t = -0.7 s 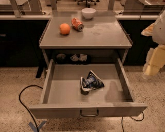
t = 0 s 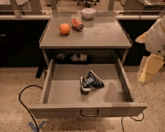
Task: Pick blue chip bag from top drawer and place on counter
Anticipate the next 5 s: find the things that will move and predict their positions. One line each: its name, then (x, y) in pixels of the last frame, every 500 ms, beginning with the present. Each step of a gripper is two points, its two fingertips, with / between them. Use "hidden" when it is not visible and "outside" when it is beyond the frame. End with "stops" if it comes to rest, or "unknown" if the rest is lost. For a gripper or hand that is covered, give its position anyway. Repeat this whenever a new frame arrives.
blue chip bag: (92, 82) (92, 82) (92, 82) (92, 82) (92, 82) (92, 82) (92, 82) (92, 83) (91, 83) (92, 81) (92, 71)
robot gripper: (136, 40)/(141, 84) (126, 48)/(128, 87) (116, 56)/(115, 90) (109, 61)/(107, 92) (102, 61)/(100, 91) (94, 62)/(93, 90) (92, 67)/(90, 92) (89, 71)/(88, 94) (88, 76)/(87, 90) (88, 75)/(87, 82) (89, 63)/(87, 70)

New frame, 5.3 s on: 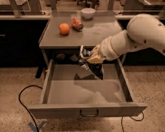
blue chip bag: (91, 63) (91, 49) (91, 47) (95, 40) (104, 26) (112, 21) (118, 21) (115, 21) (106, 23) (102, 26) (98, 30)
robot gripper: (90, 54)/(87, 60) (90, 39)/(87, 46) (90, 37)/(86, 45) (93, 29)/(90, 37) (100, 16)/(97, 23) (108, 13)/(106, 18) (114, 14)/(113, 19) (112, 15)/(110, 19) (104, 16)/(102, 21) (100, 20)/(98, 24) (96, 24)/(94, 28)

